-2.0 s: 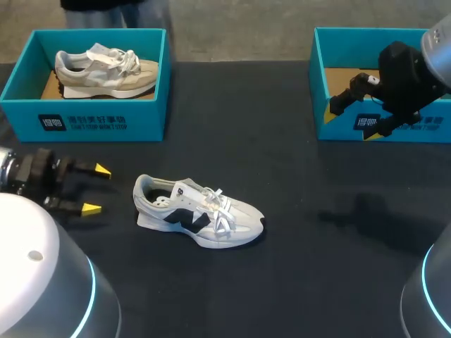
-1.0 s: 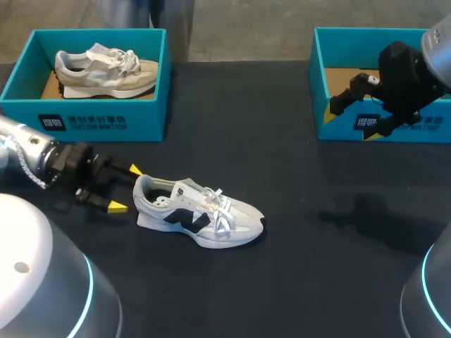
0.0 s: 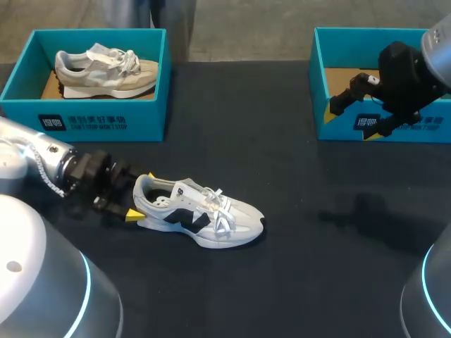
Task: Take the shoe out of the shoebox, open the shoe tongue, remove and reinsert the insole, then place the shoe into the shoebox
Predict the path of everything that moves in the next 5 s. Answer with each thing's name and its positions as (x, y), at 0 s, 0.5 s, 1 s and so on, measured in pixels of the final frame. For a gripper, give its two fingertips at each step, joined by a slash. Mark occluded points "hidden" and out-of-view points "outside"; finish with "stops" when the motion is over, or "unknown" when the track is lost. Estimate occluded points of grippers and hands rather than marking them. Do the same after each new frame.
robot's right gripper: (326, 121)/(361, 136) (326, 121)/(361, 136) (326, 121)/(361, 136) (326, 121)/(361, 136) (326, 121)/(361, 136) (326, 121)/(361, 136) (287, 143)/(327, 156) (243, 164)/(284, 172) (223, 170)/(264, 176) (227, 175)/(268, 178) (199, 182)/(240, 183)

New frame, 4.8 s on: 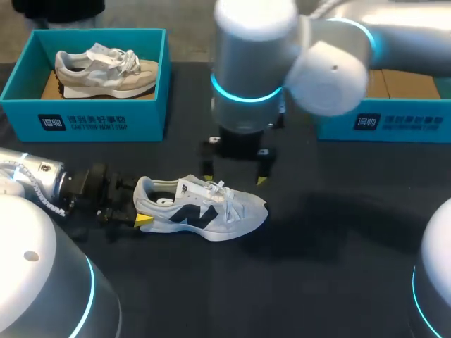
robot's right gripper: (212, 180)/(254, 181) (180, 184)/(221, 183) (167, 189)/(207, 184) (168, 196)/(205, 188) (179, 204)/(213, 193) (187, 201)/(219, 188) (198, 191)/(212, 186) (211, 187)/(212, 186) (227, 186)/(228, 185) (239, 190)/(240, 190) (242, 202)/(253, 201)

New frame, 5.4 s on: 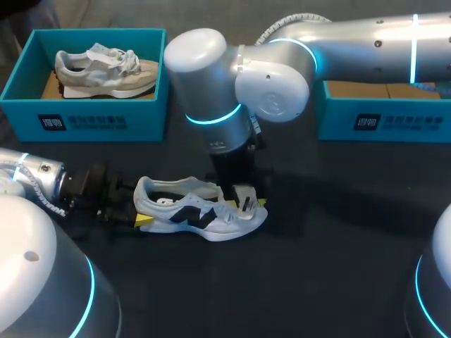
robot's right gripper: (240, 206)/(258, 205) (227, 194)/(265, 191) (205, 173)/(246, 169) (179, 184)/(216, 162) (182, 195)/(205, 162) (187, 190)/(196, 166) (188, 180)/(188, 179) (177, 187)/(177, 187) (182, 193)/(182, 193) (193, 201)/(193, 201) (188, 208)/(190, 204)

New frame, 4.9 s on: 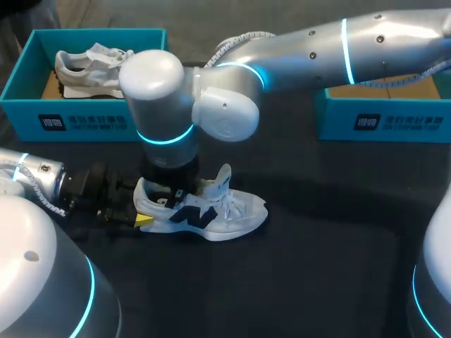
black insole: (201, 212) (201, 212) (200, 213) (200, 214) (200, 214) (200, 212) (202, 208) (198, 199) (186, 192) (180, 190) (180, 191)
robot's right gripper: (189, 205)/(190, 204) (185, 212)/(191, 199) (185, 216)/(191, 204) (190, 211)/(190, 211) (189, 210)/(190, 210) (190, 204)/(190, 204) (197, 199)/(197, 199) (192, 185)/(192, 185) (176, 174)/(176, 174) (168, 179)/(171, 171) (170, 177)/(176, 162)

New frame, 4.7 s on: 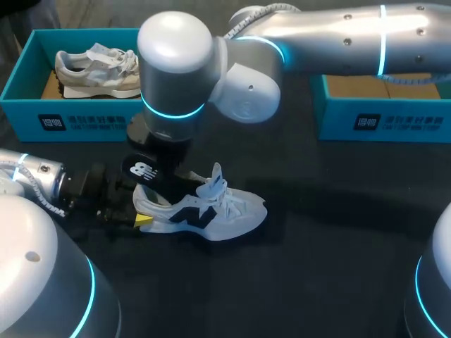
robot's right gripper: (168, 180)/(174, 165) (170, 177)/(176, 162) (170, 174)/(170, 174) (170, 164)/(170, 164) (169, 151)/(169, 151) (166, 159)/(166, 159) (172, 159)/(172, 159) (170, 162)/(170, 162) (169, 170)/(171, 165) (164, 173)/(166, 170) (160, 179)/(162, 176)

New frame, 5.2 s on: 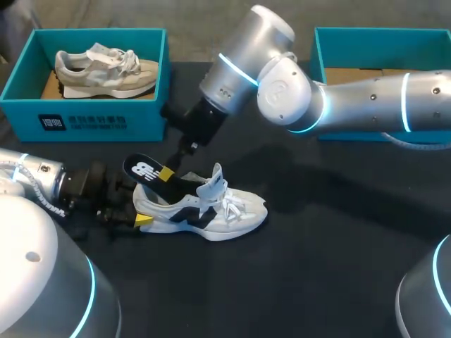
black insole: (180, 191) (175, 180) (168, 150) (165, 130) (162, 111) (159, 91) (160, 78) (162, 66) (175, 67) (197, 76) (210, 82)
robot's right gripper: (162, 179)/(162, 178) (159, 163)/(159, 162) (154, 129)/(154, 128) (147, 97)/(147, 97) (141, 73)/(142, 73) (141, 73)/(141, 72) (131, 37)/(131, 37) (142, 17)/(143, 17) (168, 31)/(168, 31) (198, 48)/(198, 48) (206, 50)/(206, 50)

